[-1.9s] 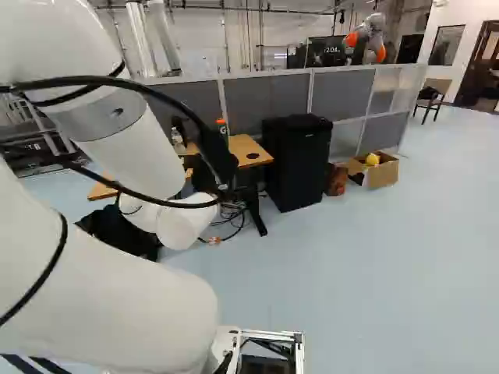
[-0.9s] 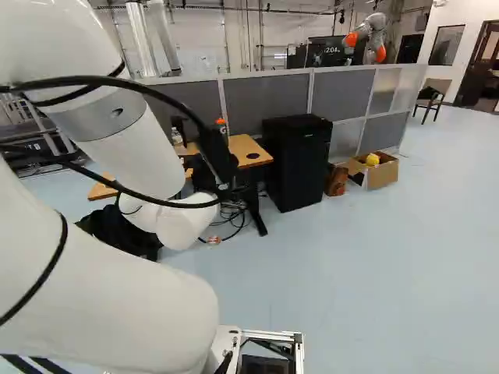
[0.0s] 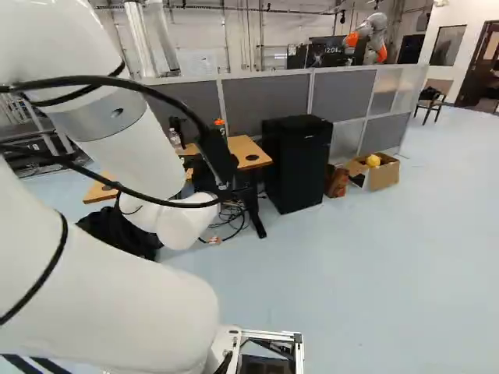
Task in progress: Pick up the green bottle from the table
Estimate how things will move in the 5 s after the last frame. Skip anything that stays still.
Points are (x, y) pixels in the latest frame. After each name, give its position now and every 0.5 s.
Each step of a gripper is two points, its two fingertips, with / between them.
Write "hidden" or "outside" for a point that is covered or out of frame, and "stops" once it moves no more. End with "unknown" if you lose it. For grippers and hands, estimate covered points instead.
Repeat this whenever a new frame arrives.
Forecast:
green bottle with orange cap: (221, 136) (219, 139) (227, 143) (235, 145) (238, 149) (234, 153) (231, 156) hidden hidden hidden hidden
black robot gripper: (188, 157)/(232, 157) (188, 157)/(232, 157) (188, 157)/(232, 157) (188, 157)/(232, 157) (188, 157)/(232, 157) (188, 157)/(232, 157) (190, 156)/(234, 155) (196, 152)/(238, 151) (202, 148)/(242, 147) (210, 143)/(248, 142) (216, 138)/(252, 136)

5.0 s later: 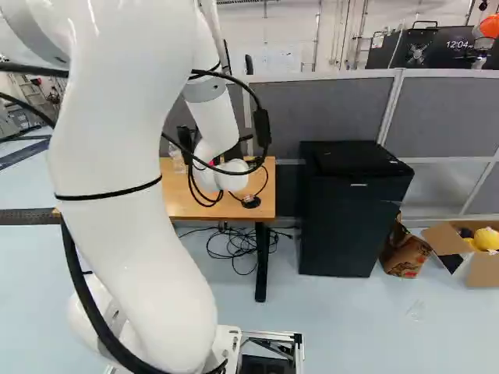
black robot gripper: (216, 138)/(252, 136) (218, 135)/(250, 134) (218, 134)/(249, 133) (218, 139)/(248, 138) (218, 143)/(246, 143) (218, 148)/(245, 148) (219, 153)/(244, 153) (221, 155)/(241, 155) (224, 154)/(240, 154) stops

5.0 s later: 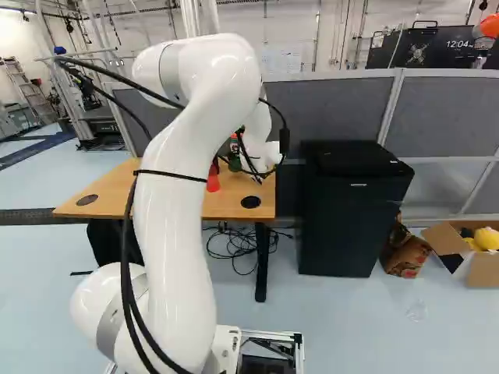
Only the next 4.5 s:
green bottle with orange cap: (234, 152) (235, 153) (234, 155) (232, 155) hidden hidden hidden (227, 164) (224, 168) (221, 172)
black robot gripper: (226, 151)/(242, 151) (226, 153)/(244, 153) (225, 154)/(243, 154) (223, 154)/(242, 154) (220, 154)/(240, 154) (217, 154)/(238, 154) (214, 157)/(236, 157) (214, 161)/(238, 161) (211, 166)/(236, 166) (208, 171)/(234, 171)

